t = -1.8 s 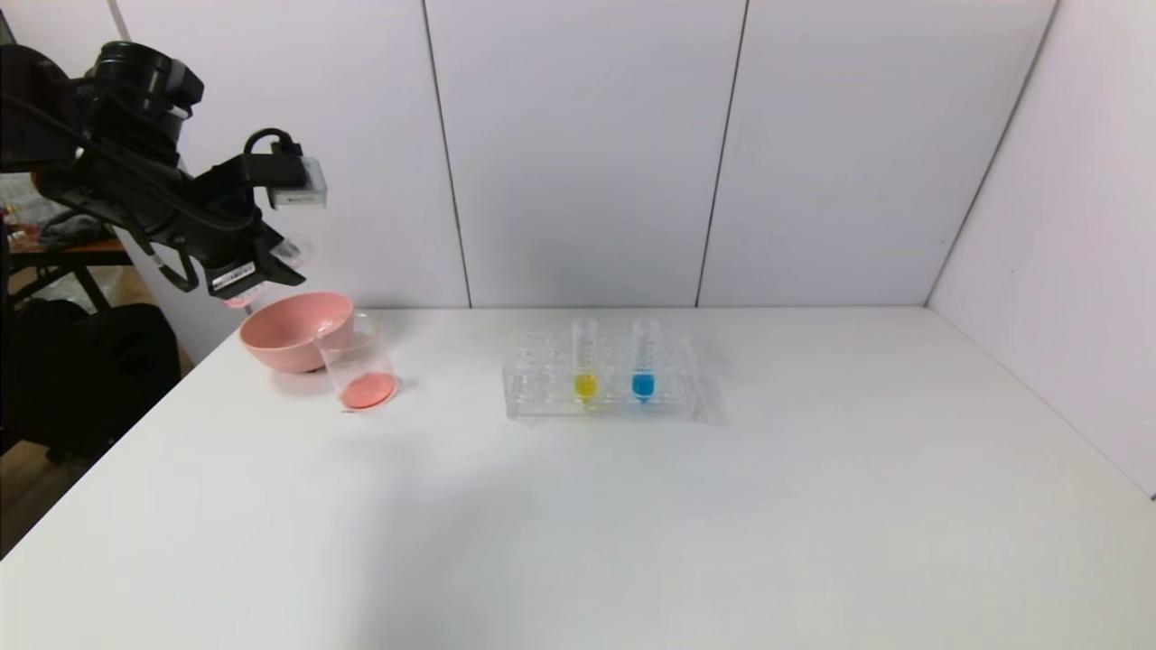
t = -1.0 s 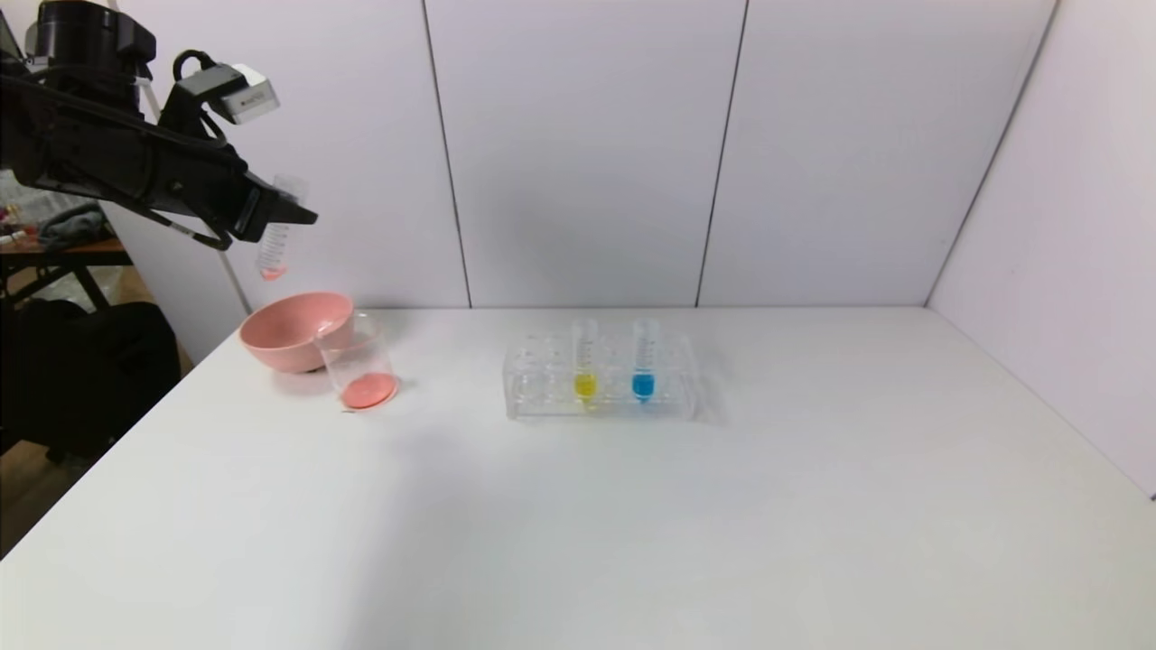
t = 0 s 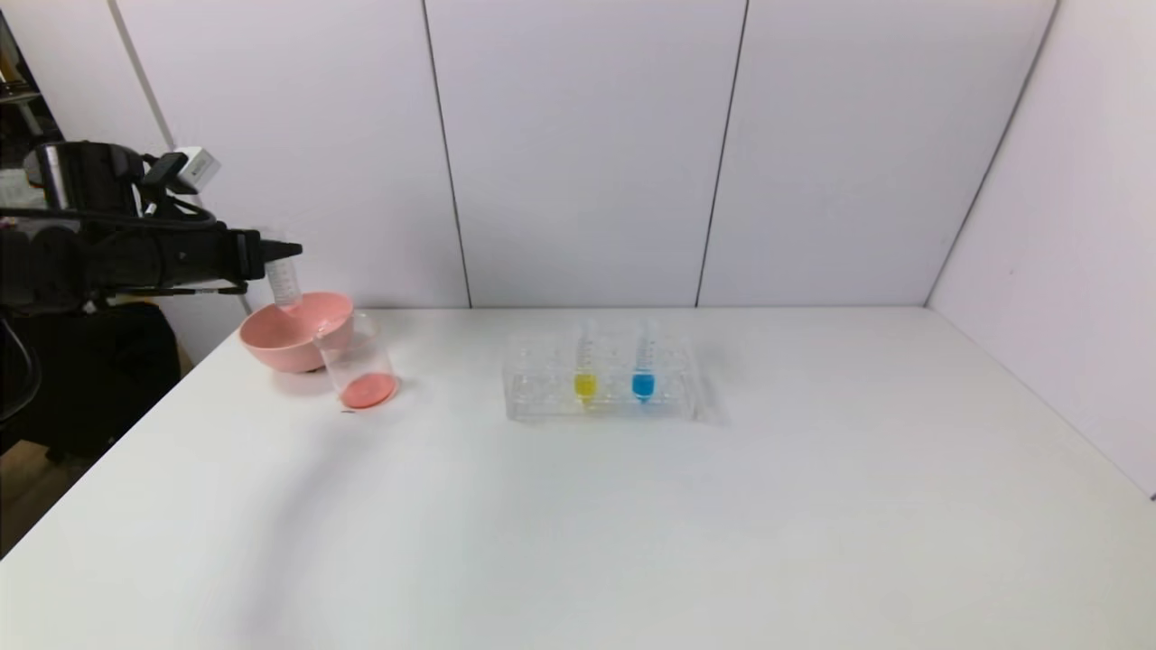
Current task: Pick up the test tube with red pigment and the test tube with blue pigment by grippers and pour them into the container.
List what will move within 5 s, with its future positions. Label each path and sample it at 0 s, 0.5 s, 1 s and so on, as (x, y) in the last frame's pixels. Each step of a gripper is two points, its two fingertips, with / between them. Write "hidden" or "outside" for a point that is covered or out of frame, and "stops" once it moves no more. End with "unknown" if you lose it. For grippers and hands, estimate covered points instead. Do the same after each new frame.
test tube with red pigment: (280, 269) (282, 281) (280, 289) (279, 297) (278, 305) (285, 314) (308, 325) stops
robot's left gripper: (278, 247)/(292, 247) (276, 258)/(289, 258) (276, 269)/(289, 268) (272, 274)/(285, 274) (273, 289)/(285, 288) (273, 293)/(290, 291) (258, 294)/(306, 289) (247, 271)/(301, 269) (228, 235)/(289, 235) (203, 226)/(271, 228) (214, 261)/(285, 273)

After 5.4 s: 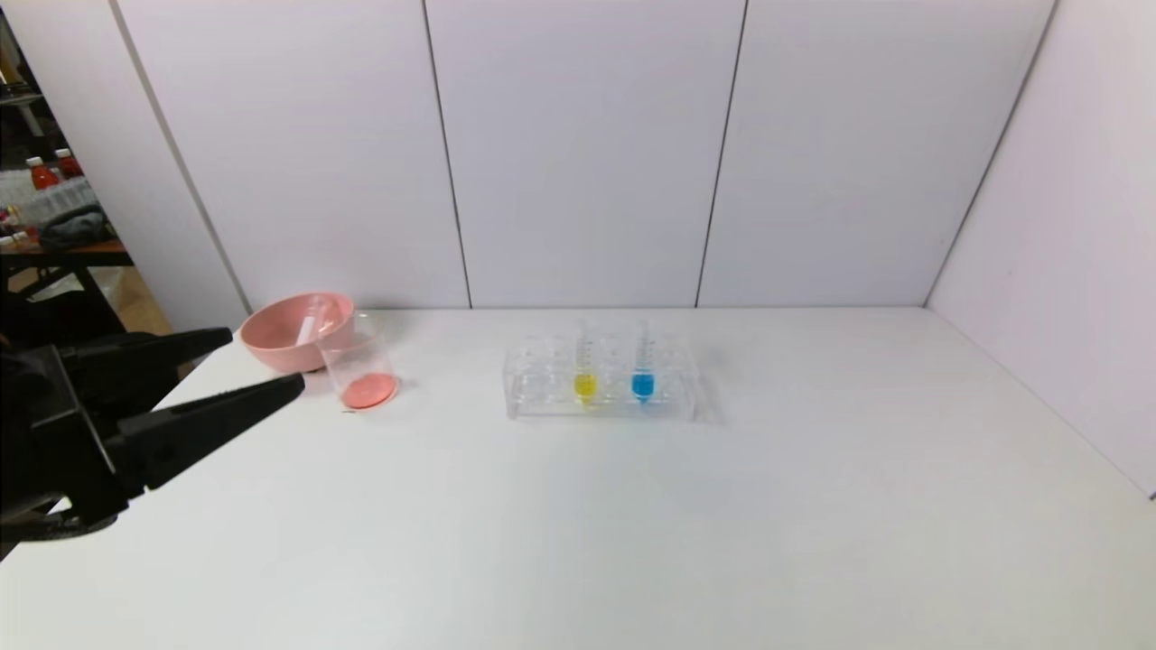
robot's left gripper: (219, 338)/(280, 375) (266, 429)/(303, 524) (369, 425)/(413, 515) (481, 402)/(534, 470) (560, 395)/(618, 453) (602, 389)/(669, 436) (634, 370)/(705, 408) (629, 359)/(701, 388) (635, 353)/(707, 379) (638, 339)/(709, 362) (634, 341)/(704, 364)

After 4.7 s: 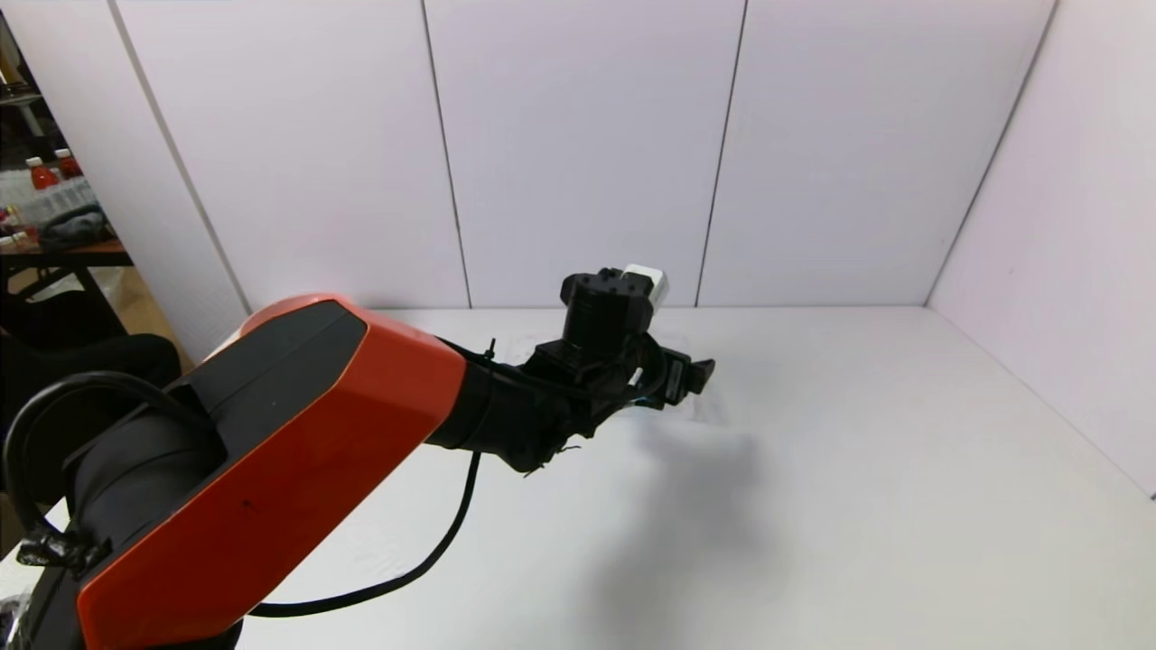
test tube with blue pigment: (645, 361) hidden hidden hidden (645, 354) (648, 339) (649, 319) (645, 295) (608, 264) (555, 231) (493, 206)
robot's left gripper: (636, 339)/(706, 362) (633, 343)/(702, 366) (646, 347)/(679, 357) (655, 349)/(670, 354) (655, 341)/(671, 346) (656, 328)/(673, 333) (658, 305)/(675, 310) (651, 278)/(669, 282) (629, 248)/(648, 253) (593, 210)/(614, 214) (480, 187)/(500, 190)

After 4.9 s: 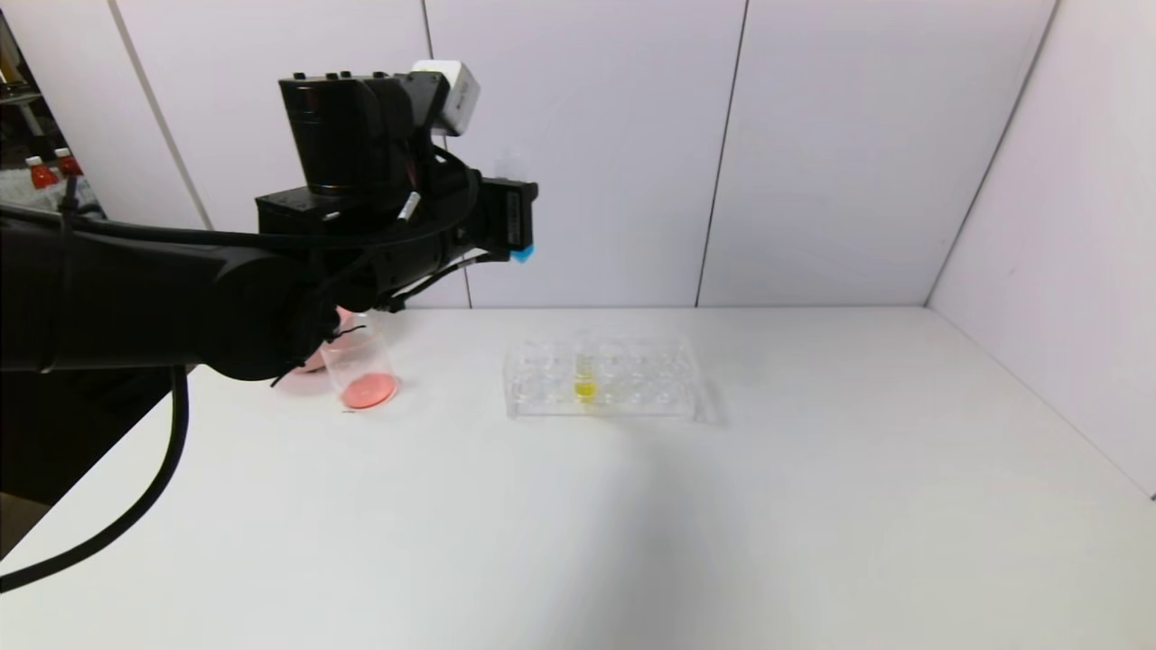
test tube with blue pigment: (517, 206) (429, 207) (342, 207) (263, 219) (231, 237) (228, 235) (229, 245) (229, 252) (239, 257) (260, 265) (266, 278)
robot's left gripper: (514, 186)/(534, 189) (423, 183)/(442, 185) (342, 190)/(361, 190) (252, 198)/(271, 198) (224, 219)/(241, 219) (225, 218)/(240, 222) (226, 225)/(242, 234) (234, 242)/(247, 256) (244, 241)/(254, 257) (271, 244)/(279, 260) (278, 255)/(286, 271)

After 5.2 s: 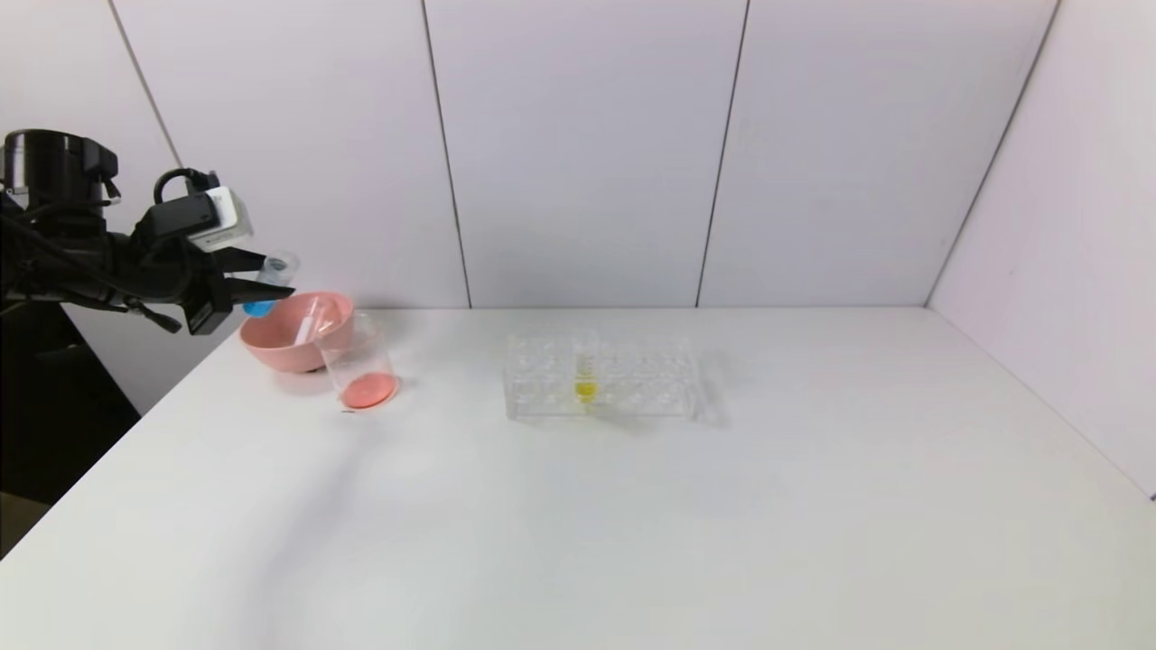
test tube with blue pigment: (269, 283) (257, 302) (251, 316) (244, 321) (238, 321) (239, 323) (247, 322) (252, 320) stops
robot's left gripper: (278, 269)/(284, 285) (272, 288)/(276, 304) (266, 306)/(268, 323) (257, 310)/(258, 326) (252, 309)/(252, 326) (257, 311)/(256, 328) (266, 311)/(264, 327) (268, 310)/(267, 327) (276, 311)/(274, 327) stops

